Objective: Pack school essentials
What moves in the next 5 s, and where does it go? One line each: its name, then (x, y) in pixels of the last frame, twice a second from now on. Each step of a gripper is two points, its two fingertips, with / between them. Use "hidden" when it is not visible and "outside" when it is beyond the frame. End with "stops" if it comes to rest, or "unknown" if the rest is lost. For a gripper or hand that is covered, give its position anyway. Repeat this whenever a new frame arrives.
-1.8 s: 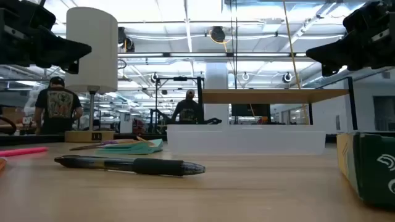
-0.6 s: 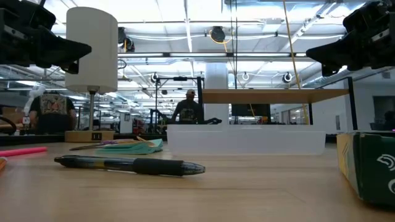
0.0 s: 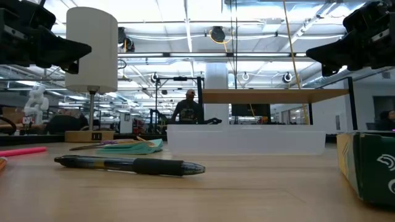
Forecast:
robot's left gripper: (89, 49)/(87, 48) (89, 49)/(87, 48) (89, 49)/(87, 48) (89, 49)/(87, 48) (89, 49)/(87, 48) (89, 49)/(87, 48) (89, 49)/(87, 48) (89, 49)/(87, 48) (89, 49)/(87, 48) (95, 42)/(93, 40) outside
robot's right gripper: (310, 62)/(310, 62) (310, 62)/(310, 62) (310, 62)/(310, 62) (310, 62)/(310, 62) (309, 61)/(309, 61) (303, 24)/(303, 24) outside outside outside outside outside

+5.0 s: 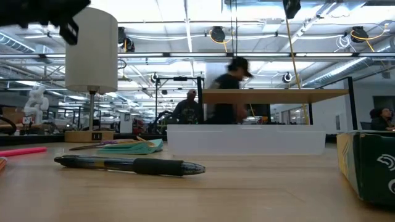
robot's left gripper: outside outside (143, 8)/(142, 6) (159, 52)/(159, 50) (150, 90)/(151, 87) (122, 100)/(127, 98) (100, 116)/(114, 119) (90, 131)/(104, 139) (96, 134)/(108, 139) (90, 146)/(103, 150) (96, 148)/(102, 150)
robot's right gripper: outside outside (263, 1)/(263, 1) (252, 31)/(252, 31) (248, 41)/(248, 41) (246, 37)/(246, 37) (249, 34)/(249, 34) (251, 32)/(251, 32) (252, 31)/(252, 31) stops

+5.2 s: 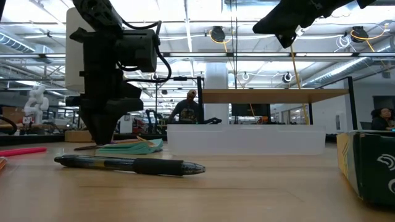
purple-handled scissors: (109, 144) (110, 144) (117, 136) (121, 142) (122, 142) (122, 142) (121, 142) (122, 130) (132, 70) (146, 11) (177, 1)
robot's left gripper: (97, 148)/(101, 150) (99, 146)/(102, 147) (103, 137)/(106, 138) (108, 124)/(111, 124) (149, 114)/(152, 112) (150, 132)/(162, 128) (149, 141)/(158, 140) (157, 140)/(157, 140) (156, 79)/(156, 78) outside outside
robot's right gripper: (253, 28)/(253, 28) (253, 28)/(253, 28) (253, 28)/(253, 28) (254, 28)/(254, 28) (253, 28)/(253, 28) (254, 29)/(254, 29) (254, 32)/(254, 32) (254, 33)/(254, 33) (251, 32)/(251, 32) (240, 14)/(240, 14) (233, 3)/(228, 19)

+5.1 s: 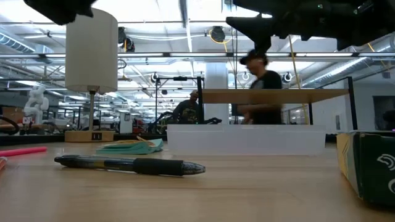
purple-handled scissors: (183, 2) (209, 5) (210, 7) (210, 8) (204, 11) (198, 16) (126, 109) (73, 142) (65, 145) stops
white plastic tray: (246, 139) (246, 139) (246, 139) (246, 139) (246, 139) (246, 139) (253, 139) stops
robot's left gripper: outside outside outside outside outside (174, 0)/outside (172, 8)/outside (134, 70)/(132, 62) (102, 111)/(88, 107) (95, 144)/(74, 149) (92, 153)/(83, 156)
robot's right gripper: (230, 1)/(224, 20) (208, 0)/(202, 25) (195, 16)/(195, 29) (195, 30)/(195, 32) (205, 44)/(205, 45) (209, 42)/(209, 43) (210, 44)/(210, 44) (212, 55)/(212, 55) (213, 60)/(213, 60) stops

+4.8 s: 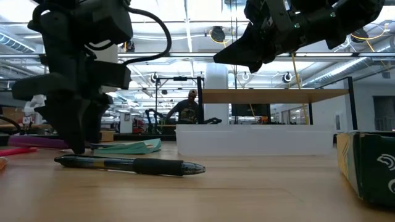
purple-handled scissors: (65, 145) (61, 145) (57, 137) (78, 105) (123, 73) (148, 70) (161, 68) (164, 67) (165, 68) (167, 70) (168, 73)
robot's left gripper: (95, 151)/(81, 156) (90, 153)/(86, 155) (90, 141)/(86, 142) (105, 108)/(102, 108) (152, 61)/(150, 61) (173, 73)/(171, 74) (186, 64)/(185, 65) (188, 62)/(187, 63) (188, 62)/(187, 63) (189, 62)/(187, 63) (185, 48)/(183, 47)
robot's right gripper: (213, 59)/(213, 59) (213, 59)/(213, 59) (213, 59)/(213, 59) (209, 46)/(210, 49) (208, 36)/(209, 49) (207, 40)/(210, 51) (207, 51)/(208, 57) (207, 52)/(208, 54) stops

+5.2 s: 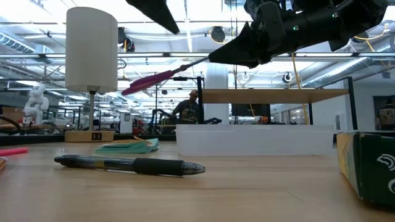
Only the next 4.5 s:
purple-handled scissors: (169, 74) (182, 64) (219, 65) (232, 86) (237, 103) (238, 115) (245, 125) (253, 134) stops
robot's left gripper: (177, 33)/(176, 32) (145, 40)/(145, 42) (133, 40)/(133, 40) (134, 39)/(135, 39) (137, 36)/(138, 35) (140, 34)/(141, 32) stops
robot's right gripper: (208, 57)/(209, 59) (224, 43)/(224, 45) (270, 26)/(269, 30) (279, 57)/(278, 59) (282, 74)/(281, 77) (278, 92)/(278, 94) (280, 99)/(278, 106) (307, 106)/(303, 113) (321, 123)/(320, 124) (310, 115)/(310, 115)

